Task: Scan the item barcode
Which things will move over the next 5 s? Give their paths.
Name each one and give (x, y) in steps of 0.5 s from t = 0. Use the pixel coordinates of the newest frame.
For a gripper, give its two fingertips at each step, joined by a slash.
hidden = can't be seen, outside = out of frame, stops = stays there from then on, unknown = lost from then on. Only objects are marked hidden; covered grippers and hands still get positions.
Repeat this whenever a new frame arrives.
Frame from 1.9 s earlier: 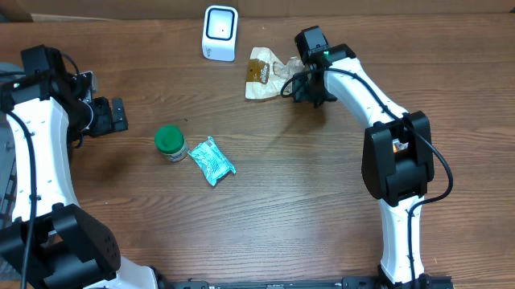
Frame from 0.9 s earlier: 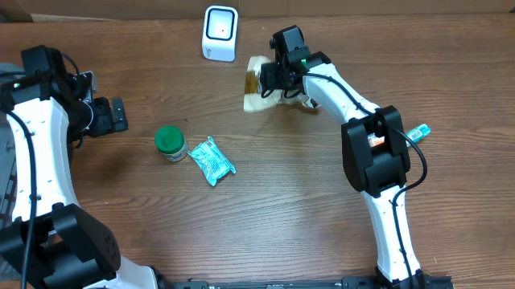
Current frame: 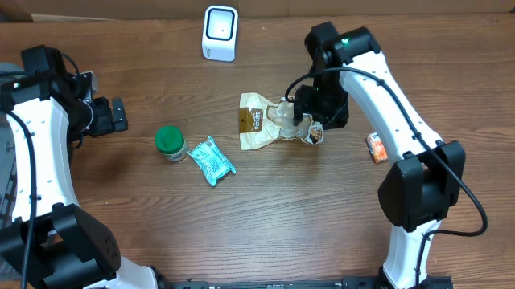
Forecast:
beige and brown snack pouch: (281, 120) (281, 120) (281, 120) (281, 120) (279, 115) (276, 118) (272, 126) (269, 134) (267, 136) (258, 136) (269, 127)
robot's right gripper: (297, 124)/(322, 128) (315, 132)/(339, 137) (309, 157)/(325, 162) (301, 146)/(316, 151) (297, 106)/(310, 109) (273, 127)/(294, 138) (279, 141)/(287, 144) (279, 149)/(293, 145) (280, 137)/(300, 141) (266, 143)/(270, 145) (287, 133)/(288, 133)

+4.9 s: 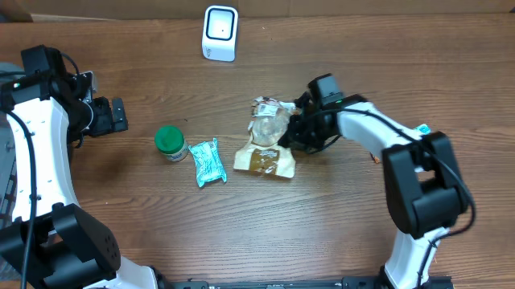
beige and brown snack pouch: (268, 138) (275, 83) (275, 19) (278, 14) (264, 19) (252, 22) (262, 16) (339, 74) (372, 141) (374, 136) (374, 136)
small teal tissue pack: (414, 136) hidden hidden (414, 136) (414, 136) (414, 136) (414, 136) (414, 136) hidden (422, 152) (422, 152)
robot's right gripper: (284, 143)/(284, 143) (289, 90)/(289, 90) (293, 14)/(293, 14) (285, 15)/(285, 15) (268, 29)/(268, 29) (260, 30)/(260, 30) (267, 17)/(267, 17) (348, 82)/(348, 82) (378, 126)/(405, 144) (311, 107)/(322, 111) (207, 156)/(207, 156)

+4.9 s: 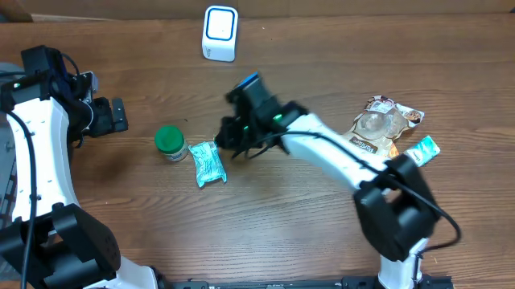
teal wipes packet: (208, 162) (227, 160) (240, 157) (236, 156) (247, 120) (253, 87) (256, 69) hidden hidden hidden (228, 33)
robot's right gripper: (216, 145)/(216, 145) (228, 171)/(228, 171) (243, 146)/(262, 145) (245, 157)/(251, 158) (260, 124)/(260, 124) (276, 118)/(276, 118) (261, 18)/(261, 18) outside (238, 2)/(238, 2) (232, 4)/(232, 4) (239, 44)/(239, 44)

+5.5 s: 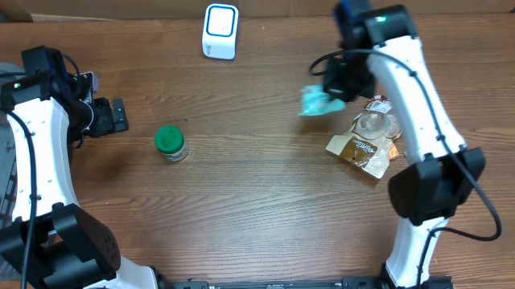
teal wipes packet: (323, 100) (375, 124) (384, 127) stops
jar with green lid: (171, 143) (171, 143) (171, 143) (171, 143) (171, 143) (171, 143) (171, 143) (192, 154) (205, 163) (205, 163) (215, 165)
robot's left gripper: (87, 134)/(127, 124) (87, 134)/(127, 124) (87, 134)/(127, 124) (87, 134)/(127, 124) (84, 133)/(126, 123) (112, 110)/(140, 97) (131, 118)/(131, 118) (188, 136)/(188, 136) (228, 140)/(228, 140) (182, 154)/(182, 154) (213, 147)/(213, 147)
robot's right gripper: (337, 99)/(337, 99) (397, 128)/(406, 134) (398, 111)/(423, 125) (316, 87)/(346, 92) (303, 101)/(333, 105) stops

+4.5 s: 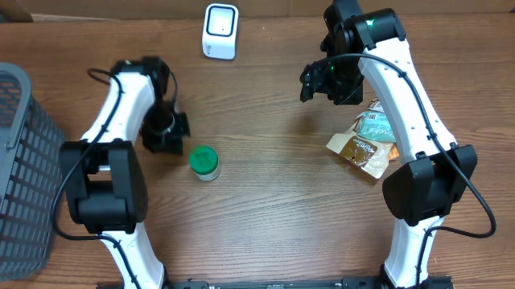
jar with green lid: (205, 163) (215, 165) (220, 172) (221, 173) (221, 173) (221, 173) (226, 165) hidden hidden (265, 132) (264, 128)
robot's left gripper: (182, 154)/(182, 154) (213, 147)/(213, 147) (253, 158)/(253, 158) (165, 77)/(175, 72) (107, 93)/(142, 73) (106, 95)/(141, 74) (102, 95)/(138, 76) stops
robot's right gripper: (304, 99)/(334, 102) (304, 99)/(334, 102) (304, 100)/(334, 103) (282, 104)/(317, 103) (206, 169)/(236, 148) (210, 185)/(229, 156) (214, 172)/(230, 156) (249, 130)/(276, 131) (255, 143)/(277, 114) (258, 140)/(275, 118) (257, 122)/(279, 125)

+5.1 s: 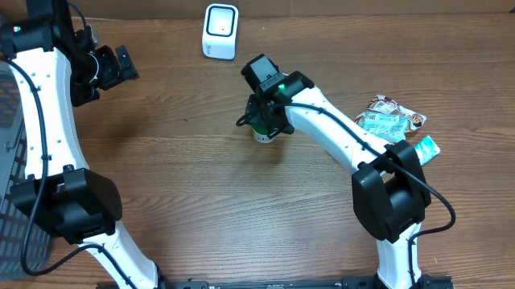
jar with green lid: (264, 127) (264, 127) (264, 127) (263, 127) (258, 129) (253, 129) (253, 127) (253, 127) (253, 127) (233, 131) (213, 135)
robot's right gripper: (252, 118)/(279, 124) (249, 126)/(278, 104) (252, 133)/(273, 108) (254, 129)/(270, 111) (254, 126)/(270, 116) (248, 120)/(269, 123) (234, 110)/(270, 104) (237, 120)/(269, 109) (239, 120)/(270, 123) (244, 123)/(267, 125) (214, 114)/(234, 101)

